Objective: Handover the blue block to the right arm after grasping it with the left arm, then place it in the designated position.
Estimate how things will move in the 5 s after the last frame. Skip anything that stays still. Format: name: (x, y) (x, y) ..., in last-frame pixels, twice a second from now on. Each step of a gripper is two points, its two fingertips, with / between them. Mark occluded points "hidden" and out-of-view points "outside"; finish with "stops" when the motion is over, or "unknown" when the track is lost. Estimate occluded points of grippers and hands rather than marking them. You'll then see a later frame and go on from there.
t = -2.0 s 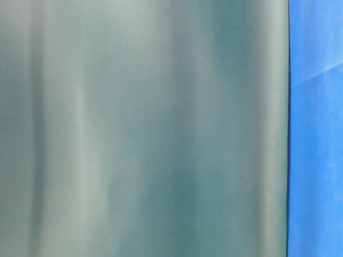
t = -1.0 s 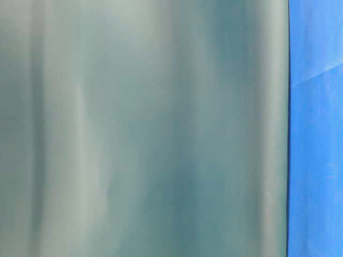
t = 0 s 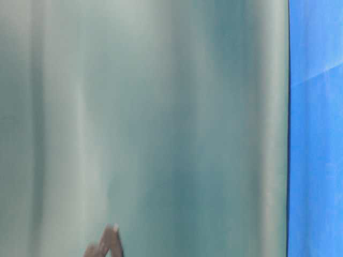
robot's left gripper: (74, 238)/outside (94, 145)/(79, 143) (121, 135)/(111, 130) (172, 127)/(173, 118) (192, 132)/(201, 124) (193, 133)/(201, 125) (193, 133)/(202, 125) (192, 133)/(201, 124) (212, 133)/(227, 124) (286, 128)/(320, 117) outside

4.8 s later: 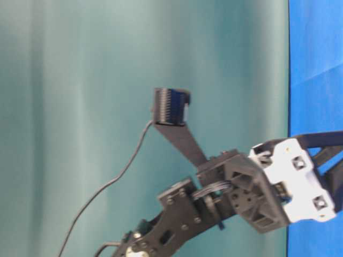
blue block: hidden hidden hidden hidden (314, 159) (254, 163) (191, 168) (174, 170) (173, 169) (167, 170) (154, 170)
robot's left gripper: (322, 132)/outside outside outside outside (320, 150)/outside (241, 162)/(253, 162) (171, 159)/(173, 159) (165, 160)/(166, 161) (165, 160)/(166, 160) (165, 160)/(166, 160) (139, 156)/(135, 157)

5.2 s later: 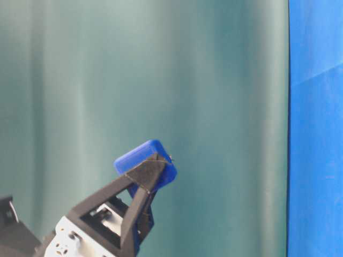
blue block: (145, 170) (123, 169) (121, 170) (121, 170) (119, 170) (117, 169) (114, 169) stops
robot's left gripper: (130, 157)/(124, 158) (102, 156)/(92, 158) (100, 157)/(89, 159) (101, 157)/(91, 159) (100, 157)/(89, 159) (97, 157)/(86, 159) (94, 156)/(82, 158) stops

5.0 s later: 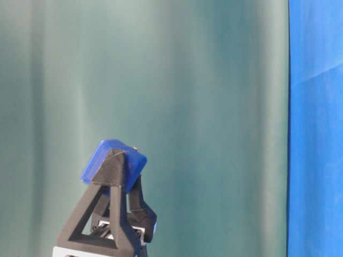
blue block: (114, 169) (114, 169) (114, 169) (115, 169) (116, 169) (116, 170) (120, 170) (129, 146) (126, 71) (125, 43) (119, 27)
robot's left gripper: (93, 156)/(81, 158) (94, 156)/(82, 158) (94, 157)/(81, 159) (94, 157)/(81, 159) (95, 156)/(82, 158) (95, 156)/(83, 158) (98, 155)/(75, 159) (98, 156)/(75, 160) (101, 157)/(79, 161) stops
robot's right gripper: outside (110, 1)/(18, 10) (106, 85)/(12, 93) (99, 154)/(5, 159) (98, 164)/(26, 171) (88, 168)/(43, 173) (90, 168)/(45, 173) (104, 144)/(59, 152) (102, 54)/(59, 66) (103, 27)/(60, 41) (70, 11)/(57, 31)

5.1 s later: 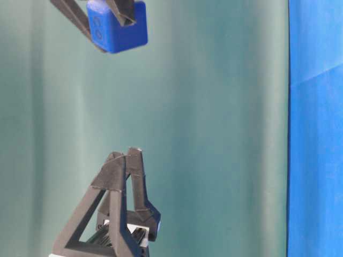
blue block: (117, 23) (130, 13) (132, 12) (133, 12) (134, 11) (141, 8) (160, 2) (178, 1) (192, 4) (254, 72) (318, 125)
robot's left gripper: (101, 156)/(79, 161) (104, 157)/(83, 161) (104, 156)/(83, 161) (103, 156)/(82, 161) (104, 156)/(82, 161) (104, 156)/(82, 161) (106, 156)/(85, 161) (106, 156)/(85, 161) (107, 156)/(86, 161) (111, 157)/(91, 162) (110, 157)/(90, 162)
robot's right gripper: (67, 7)/(62, 27) (75, 1)/(82, 21) (76, 1)/(83, 20) (78, 0)/(85, 20) outside/(87, 20) outside/(94, 18) outside/(120, 10) outside/(129, 7) (150, 10)/(149, 27) (215, 92)/(207, 99) (285, 157)/(270, 156)

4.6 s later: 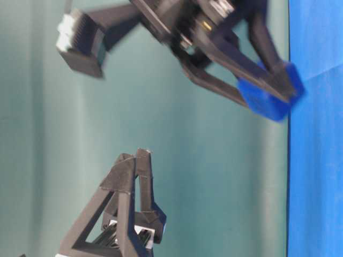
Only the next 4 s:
blue block: (271, 90) (332, 136) hidden hidden hidden hidden hidden hidden hidden
robot's right gripper: (232, 111)/(222, 116) (294, 165)/(278, 162) (336, 182)/(317, 176) (334, 188)/(315, 182) (341, 195)/(322, 188) outside/(331, 183) (341, 188)/(313, 176) (265, 159)/(249, 154) (143, 86)/(150, 96)

